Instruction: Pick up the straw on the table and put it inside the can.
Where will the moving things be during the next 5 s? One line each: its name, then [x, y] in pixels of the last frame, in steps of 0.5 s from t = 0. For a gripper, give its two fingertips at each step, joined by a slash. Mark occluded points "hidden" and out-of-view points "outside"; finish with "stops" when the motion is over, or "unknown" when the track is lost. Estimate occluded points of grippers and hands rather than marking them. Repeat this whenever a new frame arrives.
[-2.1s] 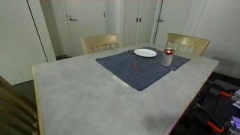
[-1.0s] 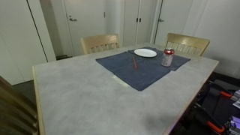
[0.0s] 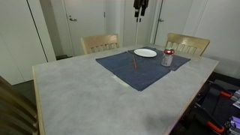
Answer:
black robot gripper: [136, 17]/[143, 16] [130, 32]/[135, 31] [133, 44]/[139, 43] [135, 49]/[143, 48] [134, 54]/[146, 52] [131, 60]/[145, 60] [128, 64]/[142, 65] [129, 65]/[143, 66] [131, 67]/[144, 67] stops

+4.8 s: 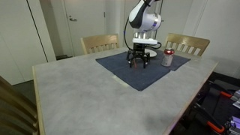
orange-red straw: [134, 62] [134, 62] [134, 62] [135, 62] [137, 62] [139, 62] [142, 60] [144, 55] [144, 55] [144, 54] [140, 51]
black robot gripper: [130, 67]/[144, 68] [131, 66]/[145, 67] [132, 67]/[144, 67] [134, 68]/[141, 68] [137, 68]/[139, 68] [140, 68]/[142, 68] [142, 65]/[144, 65] [144, 59]/[146, 59] [144, 60]/[146, 60] [143, 58]/[145, 58] [137, 54]/[139, 55]

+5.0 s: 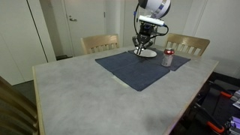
orange-red straw: [140, 51] [138, 48] [138, 44] [140, 37] [140, 33] [142, 30] [146, 28] [150, 26] [151, 26] [153, 26] [158, 27]
black robot gripper: [137, 54]/[139, 55] [134, 47]/[135, 48] [133, 39]/[134, 40] [136, 31]/[138, 32] [133, 26]/[134, 27] [133, 21]/[134, 22] [136, 18]/[137, 19] [140, 15]/[141, 15] [140, 14]/[141, 15] [142, 13]/[142, 14] [147, 14]/[147, 16]

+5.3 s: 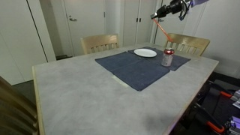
orange-red straw: [162, 29] [165, 30] [167, 32] [168, 32] [168, 32] [168, 33] [168, 34] [167, 35] [164, 37] [162, 39] [162, 43]
red and silver soda can: [168, 57] [168, 57] [168, 57] [168, 57] [168, 57] [168, 58] [168, 58] [167, 57] [165, 56] [164, 56] [163, 55]
black robot gripper: [151, 16]/[151, 18] [154, 18]/[155, 19] [158, 18]/[158, 19] [159, 18]/[160, 18] [159, 17]/[160, 18] [160, 18]/[160, 19] [160, 19]/[160, 20] [159, 20]/[160, 20] [158, 21]/[159, 21] [158, 23]/[158, 24] [157, 28]/[157, 29]

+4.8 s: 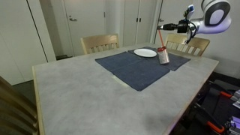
orange-red straw: [162, 42] [162, 44] [164, 46] [166, 48] [170, 48] [173, 47] [174, 46] [174, 47] [178, 49] stops
red and silver soda can: [163, 55] [163, 55] [165, 56] [167, 57] [170, 58] [172, 58] [173, 58] [173, 59] [175, 60] stops
black robot gripper: [157, 27]/[157, 28] [157, 30]/[157, 31] [158, 33]/[159, 34] [160, 35]/[160, 36] [164, 34]/[164, 35] [169, 31]/[169, 32] [172, 29]/[172, 31] [172, 31]/[172, 32] [173, 32]/[173, 34] [173, 32]/[174, 34] [168, 30]/[169, 32]

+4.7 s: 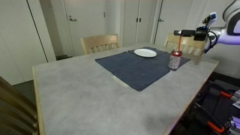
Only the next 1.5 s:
black robot gripper: [174, 32]/[175, 34] [165, 29]/[166, 31] [156, 26]/[158, 28] [150, 24]/[151, 26]

